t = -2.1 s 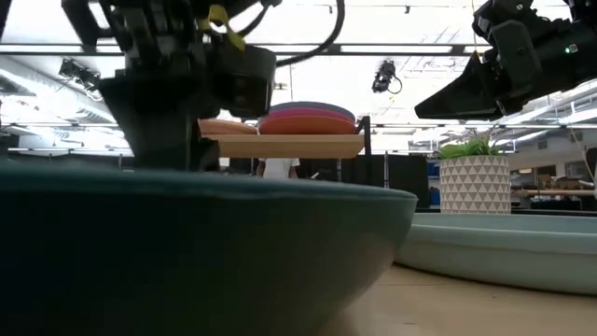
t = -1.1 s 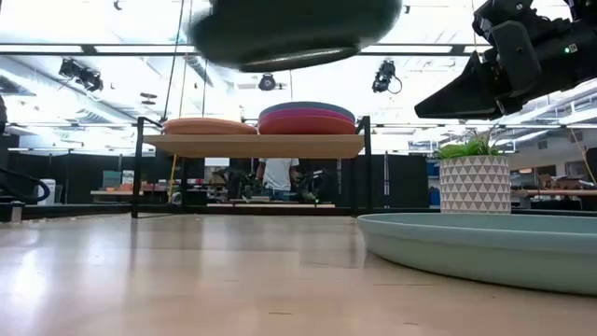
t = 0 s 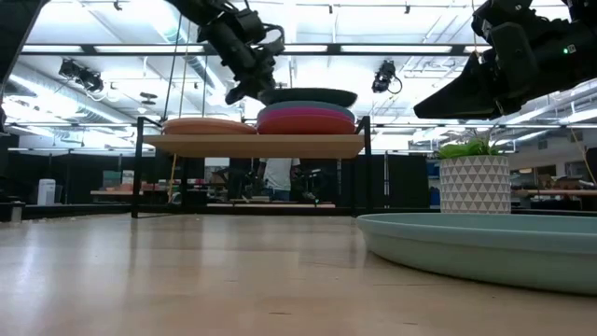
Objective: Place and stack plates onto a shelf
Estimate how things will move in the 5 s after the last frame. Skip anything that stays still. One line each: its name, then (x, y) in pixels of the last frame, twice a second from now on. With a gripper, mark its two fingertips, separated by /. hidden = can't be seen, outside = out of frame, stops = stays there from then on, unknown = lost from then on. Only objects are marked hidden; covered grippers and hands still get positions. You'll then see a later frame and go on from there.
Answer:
light green plate: (515, 251) (515, 251) (515, 251) (515, 251) (515, 251) (505, 251) (449, 225) (347, 174) (275, 138) (236, 115) (212, 105)
robot's left gripper: (276, 106)/(278, 105) (278, 92)/(283, 87) (326, 54)/(319, 50) (343, 142)/(317, 140) (355, 208)/(320, 213) (362, 237)/(325, 244) (313, 242)/(312, 242) (260, 150)/(259, 149) (238, 30)/(238, 30) (229, 39)/(228, 39) (206, 106)/(206, 106)
robot's right gripper: (416, 112)/(418, 114) (416, 112)/(418, 114) (424, 112)/(424, 115) (444, 115)/(444, 119) (447, 121)/(447, 126) stops

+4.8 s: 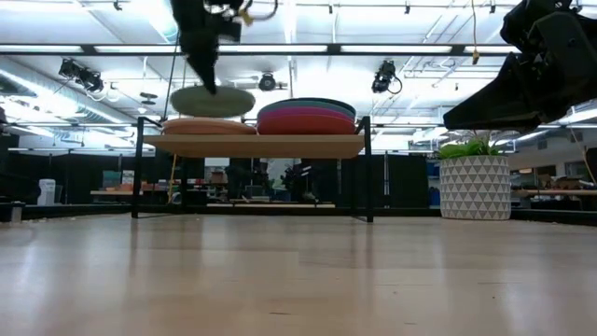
light green plate: (213, 102) (211, 109) (210, 115) (210, 118) stops
robot's left gripper: (215, 92)/(215, 92) (207, 107)/(207, 107) (205, 110)/(204, 109) (203, 106)/(199, 106) (203, 104)/(200, 105) (241, 49)/(231, 40) (201, 128)/(178, 124) (171, 159)/(144, 155) (165, 163)/(139, 161) (161, 166)/(135, 164) (183, 147)/(157, 144)
robot's right gripper: (446, 120)/(446, 125) (446, 120)/(446, 125) (446, 120)/(446, 125) (446, 120)/(446, 125) (445, 120)/(446, 124) (435, 117)/(431, 121) outside/(574, 159) outside outside outside outside

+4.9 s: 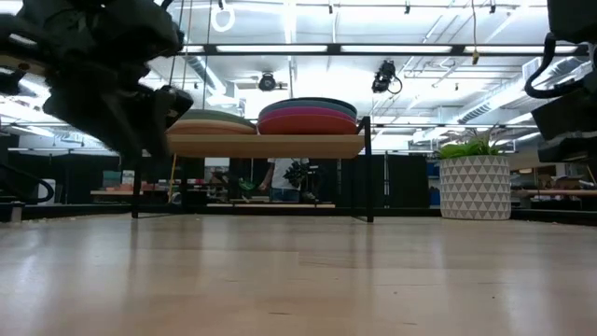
beige plate: hidden hidden (524, 153) (484, 116) (469, 101) (458, 98) (422, 97) (302, 64) (236, 55) (215, 94) (211, 112)
robot's left gripper: (164, 165)/(137, 162) (243, 84)/(225, 83) (254, 133)/(233, 146) (335, 102)/(316, 140) (382, 108)/(367, 150) (385, 110)/(380, 124) (373, 128)/(367, 139) (260, 57)/(255, 64) (220, 53)/(219, 57) (204, 96)/(202, 99) (208, 91)/(203, 101)
robot's right gripper: outside outside (532, 187)/(532, 187) (482, 168)/(482, 169) (469, 164)/(470, 165) (453, 155)/(454, 159) (457, 117)/(460, 130) (466, 89)/(468, 97) (452, 115)/(451, 125) (440, 119)/(438, 129) (434, 102)/(431, 114)

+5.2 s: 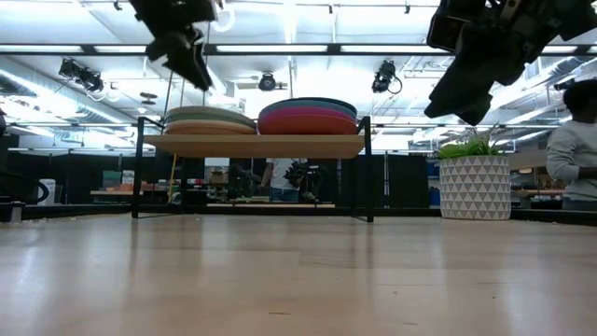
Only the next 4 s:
robot's left gripper: (210, 87)/(206, 92) (216, 40)/(213, 34) (195, 43)/(193, 38) (155, 40)/(148, 32) (157, 62)/(150, 51) stops
robot's right gripper: (435, 102)/(431, 114) (418, 82)/(414, 90) (425, 95)/(423, 99) (442, 63)/(440, 67) stops

